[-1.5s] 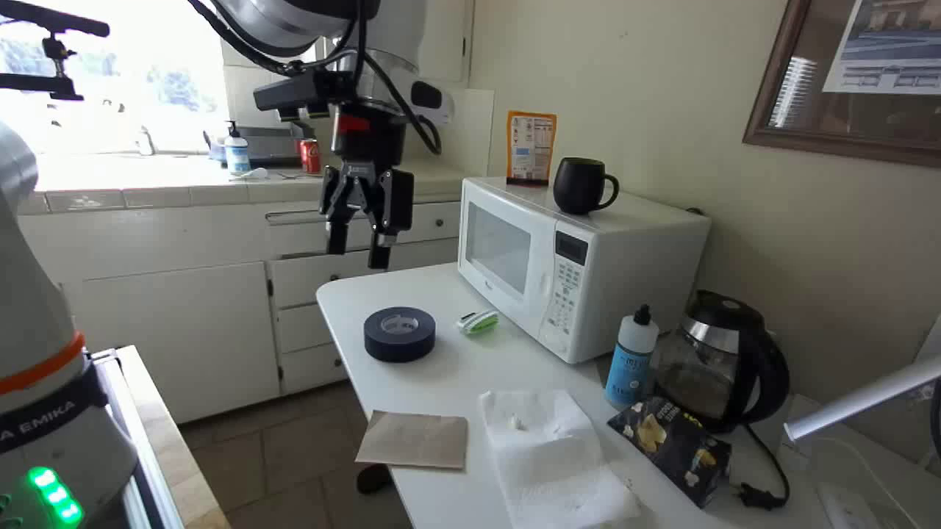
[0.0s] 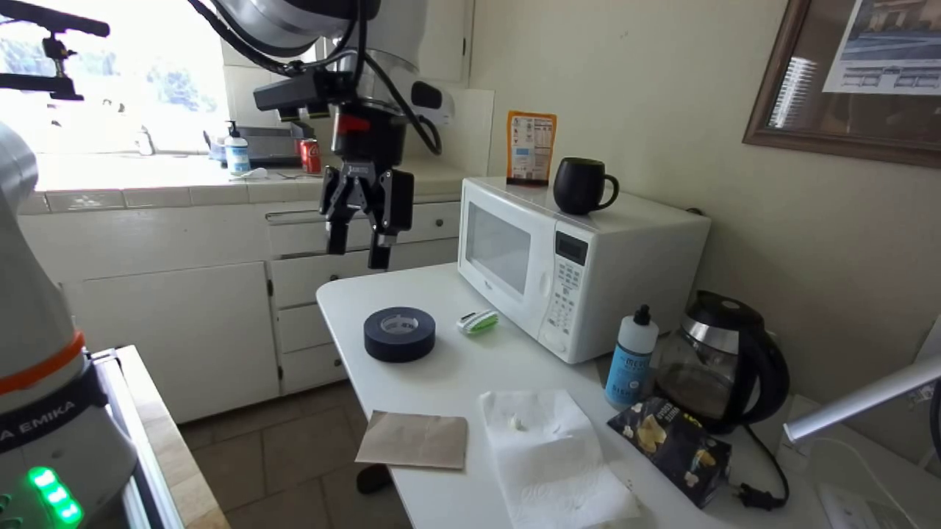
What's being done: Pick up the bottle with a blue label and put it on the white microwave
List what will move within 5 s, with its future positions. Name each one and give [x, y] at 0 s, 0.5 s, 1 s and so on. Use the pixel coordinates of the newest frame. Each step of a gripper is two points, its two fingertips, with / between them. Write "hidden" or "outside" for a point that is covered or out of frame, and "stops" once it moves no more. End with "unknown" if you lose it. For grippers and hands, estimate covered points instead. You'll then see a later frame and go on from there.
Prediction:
gripper: [379, 268]/[339, 256] [432, 256]/[399, 241] [543, 248]/[513, 232] [630, 284]/[599, 264] [636, 289]/[605, 269] [629, 323]/[601, 299] [641, 341]/[612, 314] [653, 362]/[623, 333] [647, 367]/[617, 337] [644, 363]/[623, 343] [645, 361]/[625, 343]

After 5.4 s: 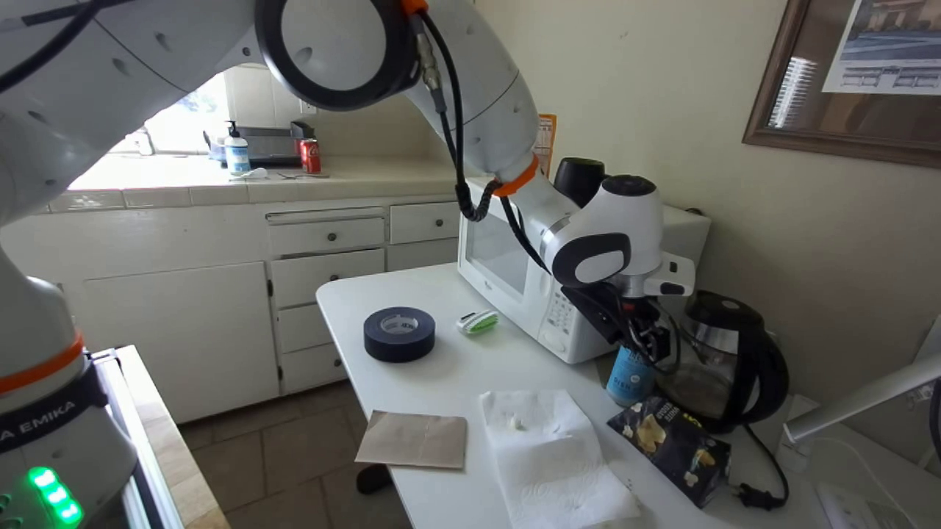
bottle with blue label: [635, 359] [636, 354] [638, 337] [646, 307] [663, 235] [673, 152] [644, 144] [632, 145] [646, 161] [654, 170] [654, 170]
gripper: [650, 362]/[621, 335] [646, 359]/[621, 333] [650, 351]/[630, 332] [660, 312]/[640, 297] [672, 246]/[651, 234] [682, 147]/[658, 141] [652, 139]/[629, 134] [637, 143]/[617, 137] [657, 156]/[637, 151] [664, 171]/[642, 165] [670, 173]/[636, 164]

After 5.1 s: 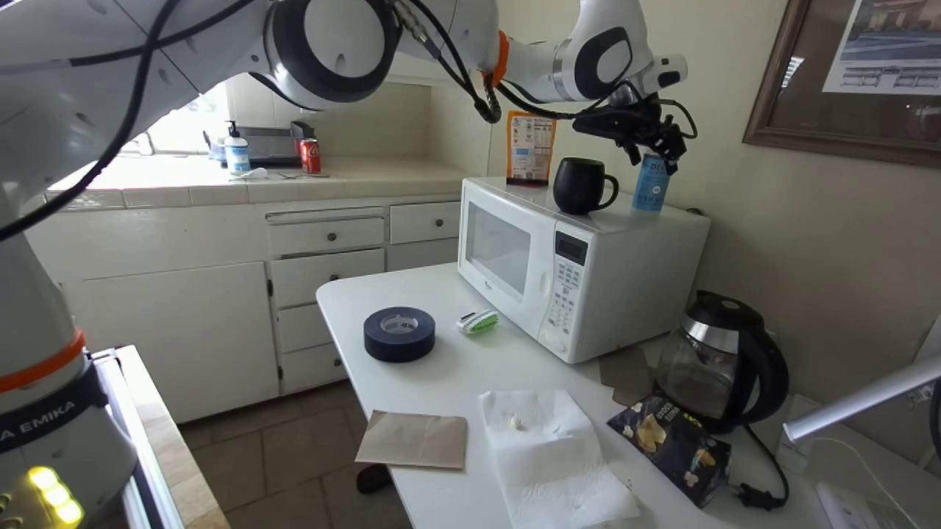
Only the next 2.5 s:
gripper: [673, 172]/[639, 164] [679, 163]/[644, 160] [741, 195]/[701, 184] [731, 243]/[682, 226] [705, 230]/[647, 208] [701, 212]/[643, 187]

